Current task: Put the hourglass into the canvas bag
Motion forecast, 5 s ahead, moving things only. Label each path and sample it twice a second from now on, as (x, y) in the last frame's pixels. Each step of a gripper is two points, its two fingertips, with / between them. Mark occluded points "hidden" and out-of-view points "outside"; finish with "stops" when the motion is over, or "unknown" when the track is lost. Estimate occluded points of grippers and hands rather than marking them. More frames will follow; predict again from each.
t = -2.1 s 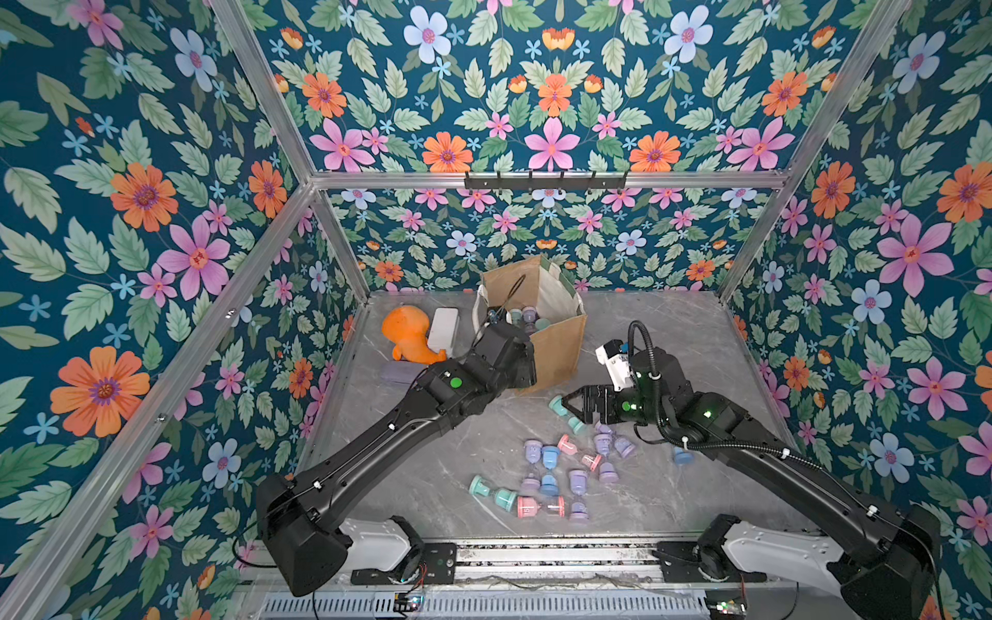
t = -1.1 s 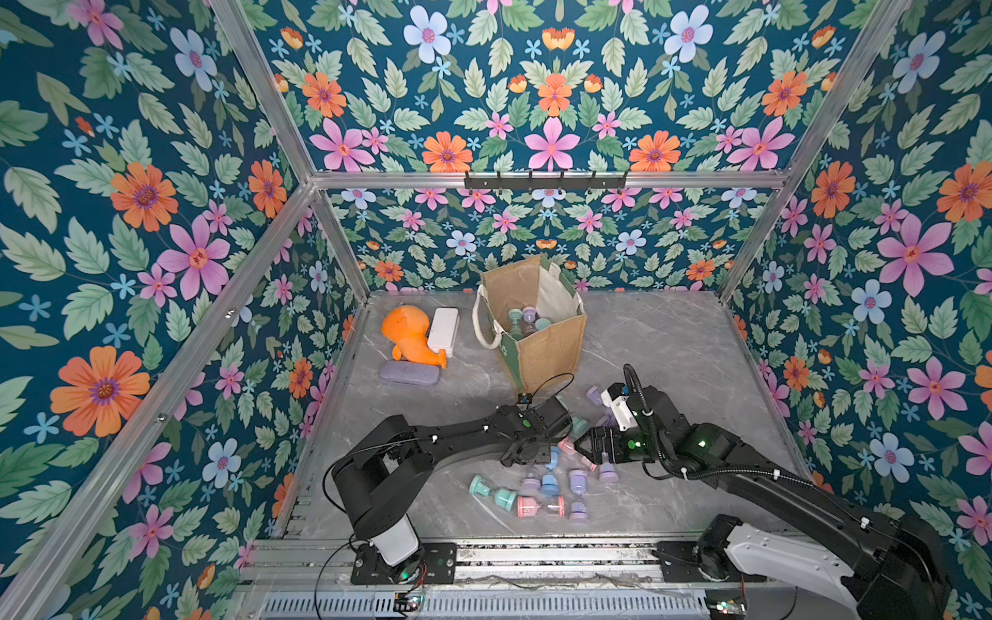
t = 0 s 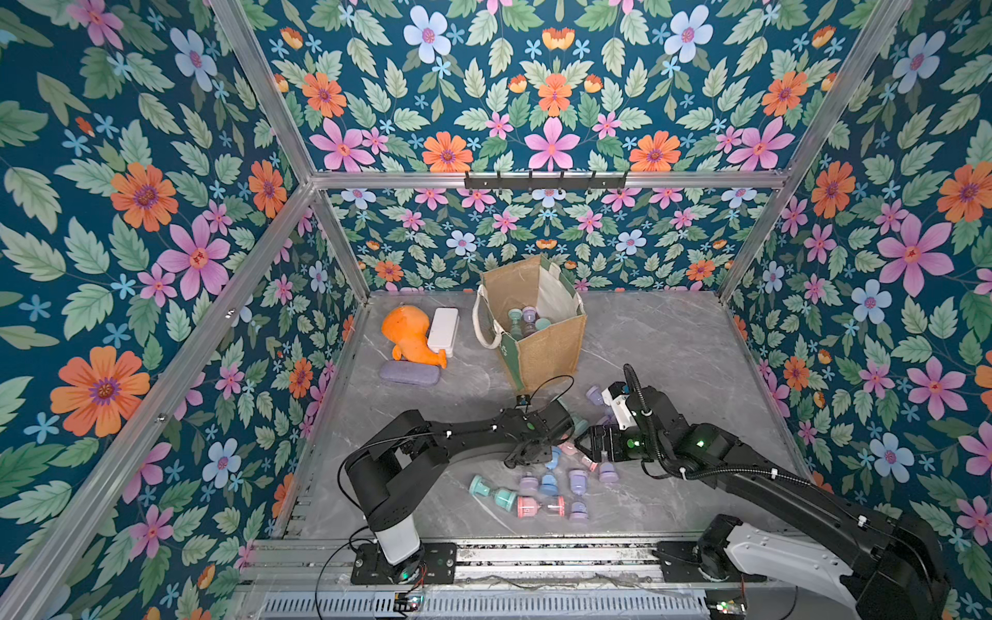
purple hourglass: (532, 468) (530, 460) (525, 436) (521, 381) (516, 318) (520, 312) (522, 318) hidden (524, 326) (524, 326) hidden
robot's left gripper: (521, 453)/(538, 452) (519, 446)/(535, 444) (514, 420)/(529, 418) (508, 362)/(525, 359) (500, 295)/(515, 291) (507, 287)/(520, 282) (511, 303)/(523, 299) (513, 318)/(528, 314) (512, 307)/(534, 300) (512, 289)/(539, 282) (529, 352)/(560, 352)
robot's right gripper: (575, 444)/(607, 442) (575, 439)/(607, 437) (573, 423)/(604, 422) (566, 389)/(595, 388) (565, 360)/(594, 362) (561, 351)/(591, 353) (555, 350)/(584, 352) (555, 349)/(584, 351) (557, 347)/(586, 349) (569, 355)/(599, 355) (584, 399)/(615, 398)

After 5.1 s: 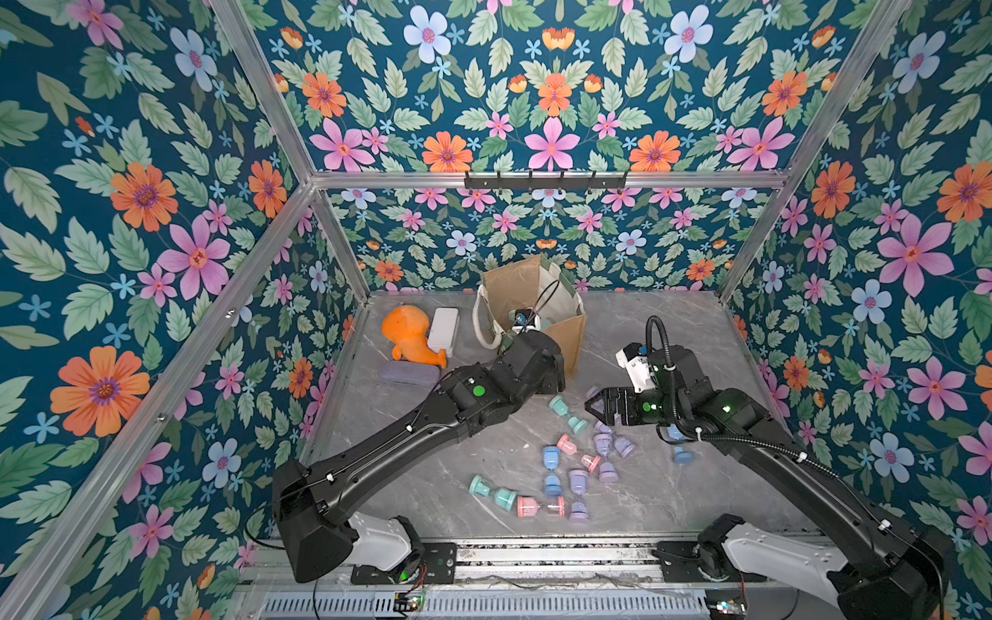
blue hourglass: (550, 471) (550, 471) (550, 471) (550, 471) (550, 471) (550, 471) (549, 463) (544, 450) (539, 408) (534, 341) (530, 307)
robot's left gripper: (531, 362)/(562, 363) (537, 422)/(567, 425) (538, 454)/(567, 456) (540, 460)/(564, 460) (540, 456)/(560, 456) (541, 456)/(558, 455) (538, 446)/(555, 445) (531, 428)/(550, 426) (526, 381)/(546, 379) (520, 310)/(540, 307) (514, 280)/(531, 275)
robot's right gripper: (586, 405)/(617, 405) (602, 442)/(636, 443) (603, 454)/(636, 455) (601, 452)/(634, 454) (600, 451)/(633, 454) (599, 449)/(632, 451) (598, 443)/(630, 446) (594, 429)/(626, 432) (586, 396)/(615, 398) (575, 363)/(603, 365) (577, 340)/(606, 344)

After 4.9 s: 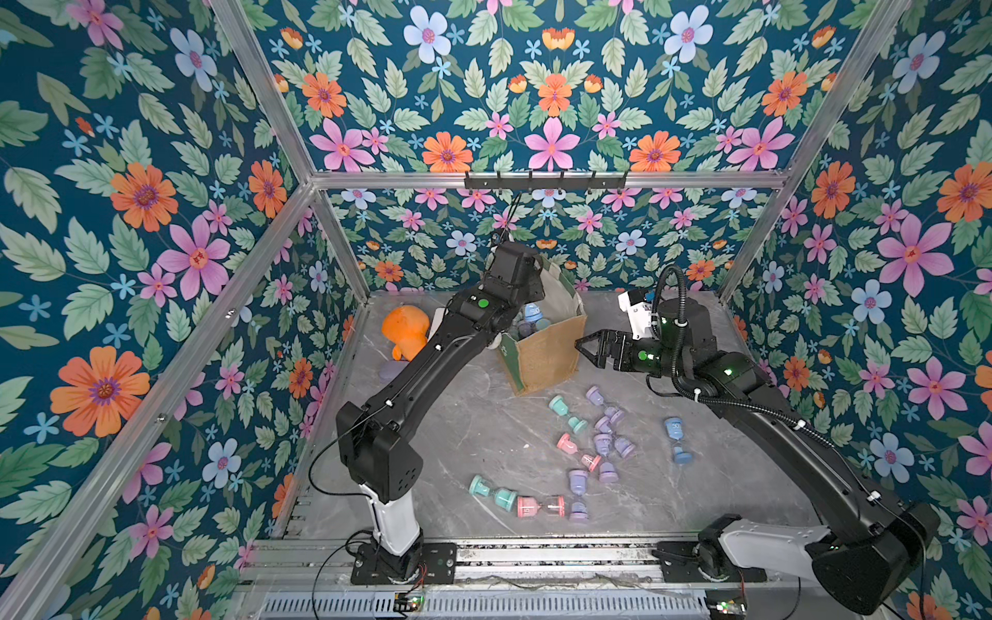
robot's left gripper: (517, 279)/(535, 275) (519, 291)/(534, 287) (526, 310)/(540, 306) (526, 317)/(543, 313) (522, 300)/(545, 293) (511, 288)/(540, 281) (523, 353)/(556, 355) (550, 419)/(581, 417) (563, 448)/(589, 434) (561, 458)/(583, 441) (562, 454)/(578, 441)
robot's right gripper: (577, 343)/(606, 347) (573, 338)/(602, 343) (568, 339)/(596, 344) (569, 340)/(597, 345) (572, 339)/(600, 344) (575, 362)/(605, 365) (588, 407)/(620, 407) (605, 439)/(639, 440) stops

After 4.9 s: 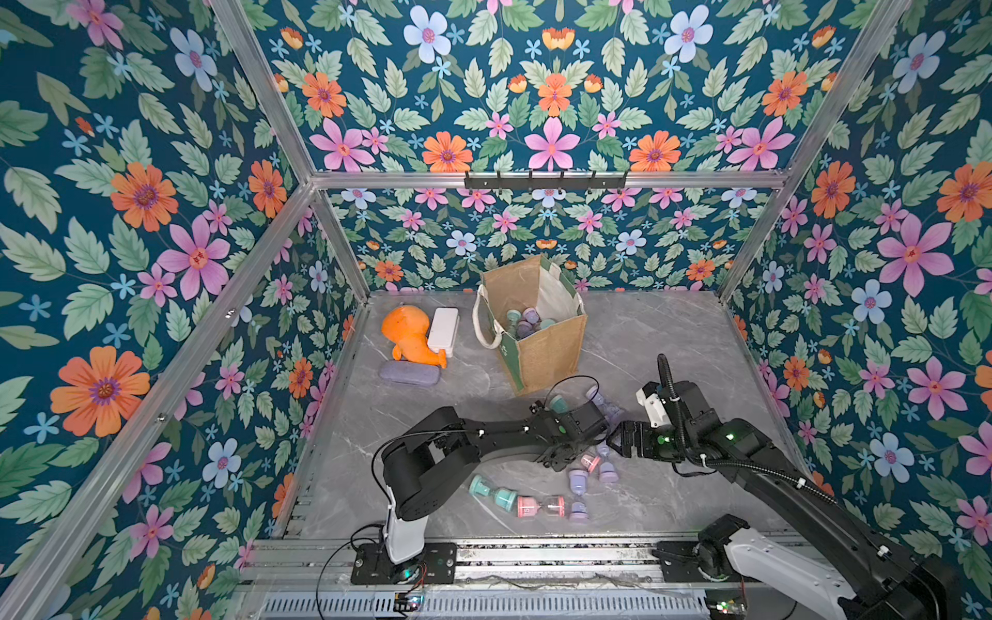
pink hourglass: (578, 454) (575, 453) (570, 440) (552, 412) (537, 364) (525, 319) (524, 309) (525, 321) hidden hidden hidden
robot's left gripper: (562, 454)/(578, 441) (564, 451)/(575, 442) (560, 437)/(570, 427) (540, 403)/(552, 393) (533, 344)/(549, 338) (516, 296)/(531, 292) (519, 287)/(532, 284) (525, 307)/(538, 305) (523, 323)/(538, 320) (518, 304)/(540, 299) (521, 302)/(550, 298)
robot's right gripper: (607, 442)/(641, 446) (607, 441)/(640, 445) (606, 430)/(639, 434) (598, 410)/(629, 413) (585, 382)/(612, 386) (574, 350)/(601, 355) (573, 334)/(603, 341) (572, 337)/(602, 344) (573, 338)/(602, 346) (580, 338)/(609, 345) (591, 366)/(623, 372)

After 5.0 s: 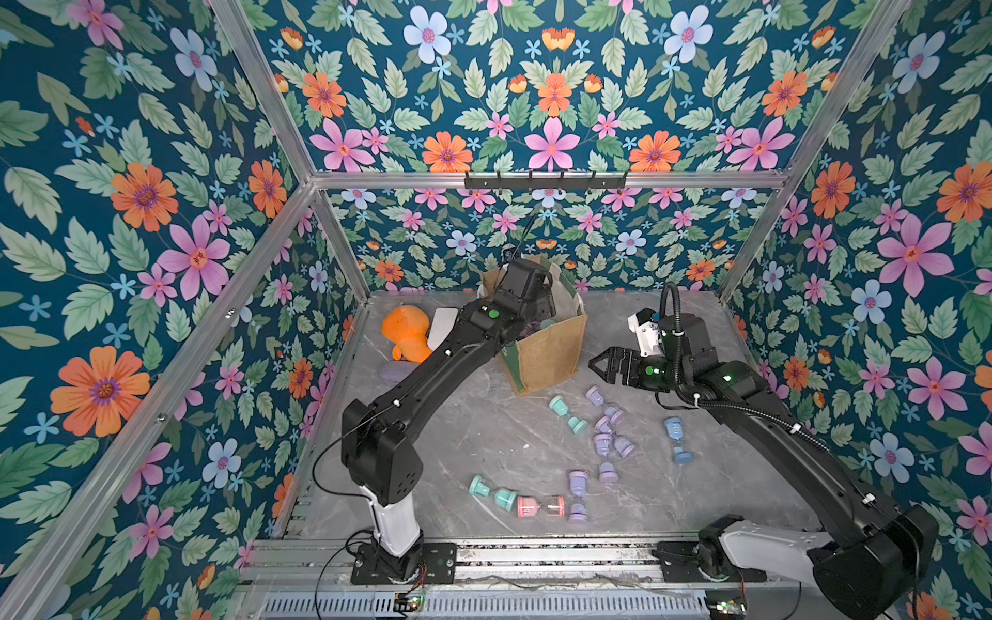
teal hourglass: (567, 414) (567, 414) hidden hidden hidden hidden hidden hidden (572, 386) (561, 338) (544, 301)
robot's left gripper: (520, 300)/(549, 295) (539, 366)/(572, 364) (556, 419)/(586, 412) (567, 432)/(591, 421) (563, 433)/(583, 423) (554, 440)/(573, 432) (557, 441)/(572, 433) (557, 435)/(572, 428) (561, 412)/(577, 405) (560, 360)/(578, 354) (534, 311)/(551, 307)
robot's right gripper: (590, 363)/(622, 370) (601, 406)/(634, 412) (606, 430)/(640, 437) (615, 426)/(648, 437) (615, 424)/(647, 435) (615, 423)/(647, 434) (614, 423)/(647, 434) (614, 415)/(646, 426) (617, 398)/(647, 409) (609, 370)/(636, 379) (590, 339)/(614, 350)

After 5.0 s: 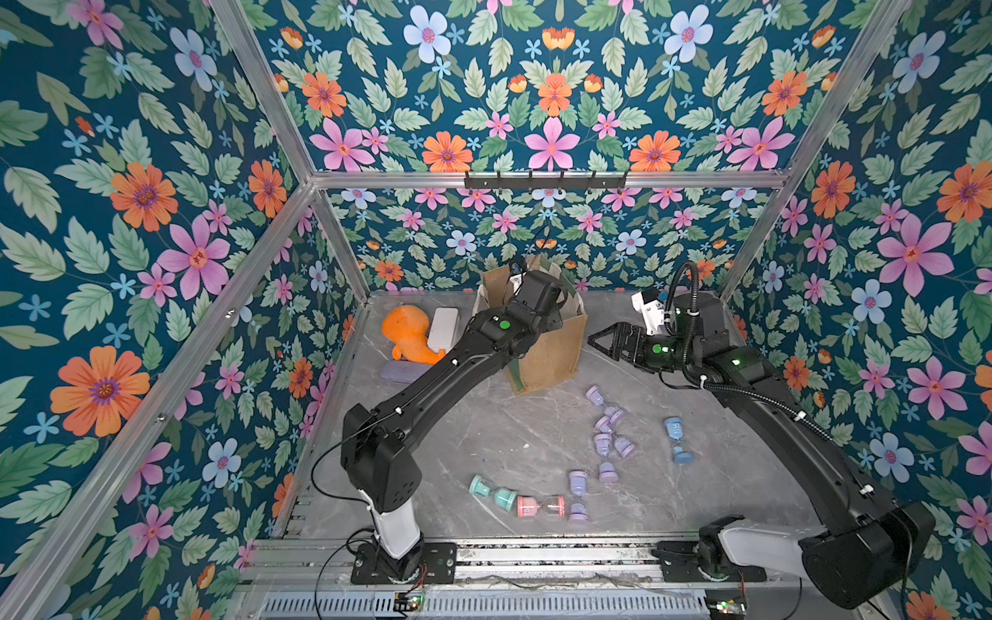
teal hourglass: (544, 301) hidden hidden hidden (530, 322) hidden (530, 322) stops
robot's left gripper: (534, 311)/(551, 307) (523, 305)/(538, 302) (521, 324)/(535, 322) (517, 331)/(536, 328) (512, 302)/(538, 296) (531, 329)/(563, 327) (566, 388)/(599, 388) (583, 426)/(612, 425) (590, 442)/(613, 441) stops
robot's right gripper: (590, 339)/(614, 350) (581, 335)/(605, 347) (578, 336)/(602, 347) (577, 335)/(601, 346) (584, 340)/(610, 350) (602, 382)/(632, 391) (618, 427)/(652, 438) (629, 448)/(665, 464) stops

